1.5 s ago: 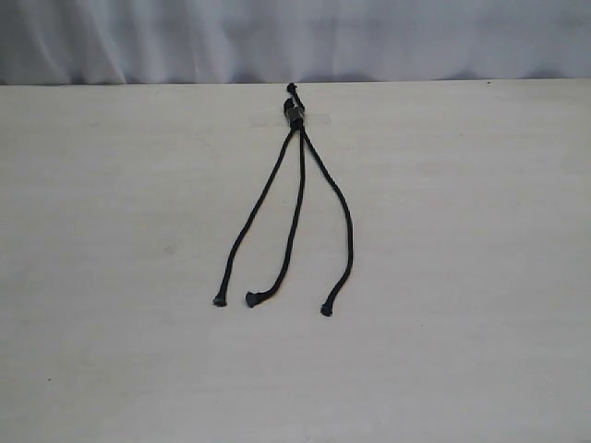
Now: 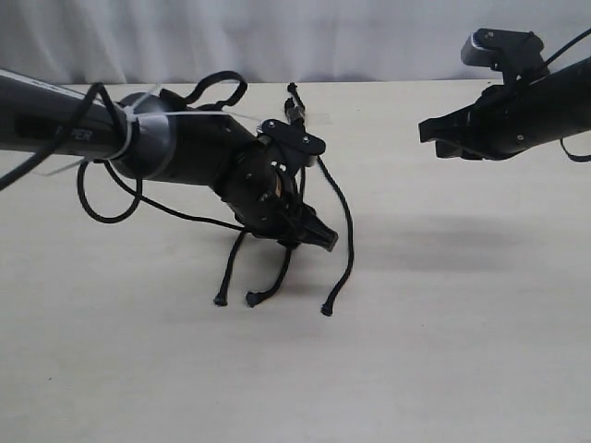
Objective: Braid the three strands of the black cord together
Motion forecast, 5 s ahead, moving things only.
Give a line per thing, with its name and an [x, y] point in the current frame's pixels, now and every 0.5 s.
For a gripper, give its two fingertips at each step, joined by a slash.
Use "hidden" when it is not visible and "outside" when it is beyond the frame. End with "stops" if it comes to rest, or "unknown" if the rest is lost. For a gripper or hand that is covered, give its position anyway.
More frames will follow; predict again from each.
black three-strand cord: [292, 209] [285, 204] [279, 199] [273, 196] [272, 198] [272, 198] [272, 198] [279, 194] [286, 190] [293, 185] [299, 185]
robot's left gripper: [279, 228]/[308, 243] [292, 239]/[303, 245] [248, 165]/[249, 166] [195, 190]/[196, 190] [186, 163]/[205, 171] [106, 47]/[106, 47] [106, 47]/[106, 47] [106, 47]/[106, 47] [105, 49]/[105, 49] [105, 50]/[105, 50] [105, 55]/[105, 55]
robot's right gripper: [438, 152]/[441, 152] [438, 152]/[441, 152] [438, 152]/[441, 152] [438, 152]/[441, 152] [381, 158]/[409, 154] [216, 239]/[246, 222] [216, 272]/[244, 256] [254, 234]/[257, 232] [366, 150]/[369, 148] [411, 163]/[415, 163] [406, 197]/[427, 192]

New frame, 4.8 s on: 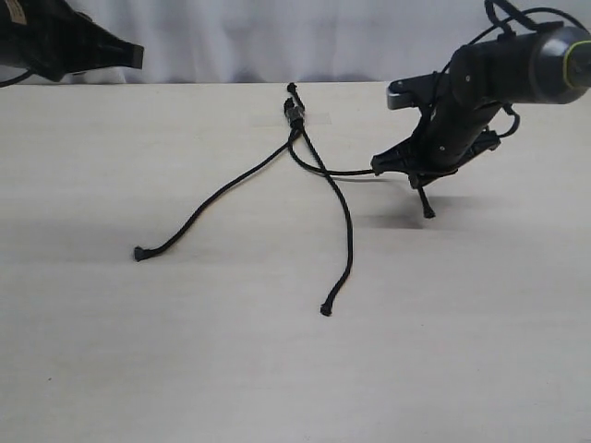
black three-strand cord: [297, 183] [299, 185] [299, 185] [299, 185] [299, 185] [298, 185] [295, 186] [275, 181] [268, 188] [281, 193] [295, 198]
robot's left gripper: [105, 52]/[105, 52] [108, 56]/[108, 56] [250, 124]/[274, 137] [333, 243]/[354, 260] [342, 260]/[362, 278] [341, 268]/[361, 285] [340, 268]/[340, 269] [212, 177]/[213, 178] [193, 206]/[194, 207] [289, 269]/[290, 270] [261, 225]/[262, 225]
robot's right gripper: [412, 184]/[416, 184] [409, 170]/[444, 161] [452, 98]/[456, 98] [453, 100]/[457, 100] [453, 100]/[457, 99] [449, 106]/[453, 105] [449, 103]/[452, 103] stops

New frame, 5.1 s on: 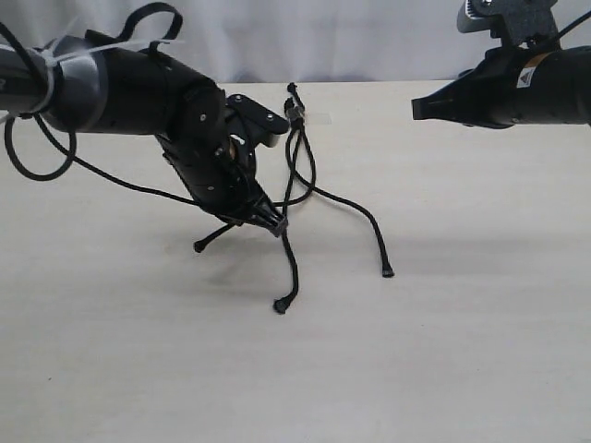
robot's left gripper: [246, 223]/[247, 224] [227, 224]/[239, 231] [192, 162]/[212, 173] [116, 39]/[116, 39] stops
robot's right gripper: [447, 101]/[451, 100] [447, 102]/[451, 102] [421, 129]/[426, 128] [277, 251]/[306, 234] [282, 276]/[293, 268] [337, 201]/[339, 198] [366, 195]/[368, 192] [359, 232]/[361, 229] [325, 224]/[327, 221] [355, 220]/[358, 217] [349, 209]/[389, 180]

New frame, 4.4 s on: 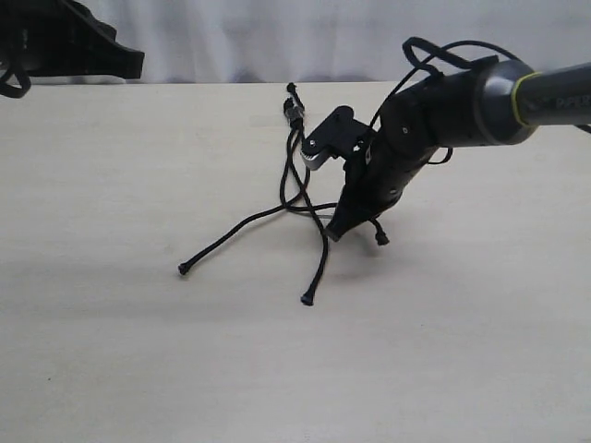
robot's left gripper: [114, 42]/[114, 42] [114, 42]/[114, 42] [114, 42]/[114, 42] [114, 42]/[114, 42] [114, 42]/[114, 42] [114, 42]/[114, 42] [114, 42]/[114, 42] [114, 42]/[114, 42] [114, 42]/[114, 42] [114, 42]/[114, 42] [46, 88]/[46, 88]
robot's right gripper: [352, 213]/[354, 211] [351, 225]/[387, 197] [375, 96]/[391, 86] [441, 81]/[445, 79] [542, 211]/[546, 209] [586, 272]/[589, 270] [582, 285]/[586, 282] outside outside stops

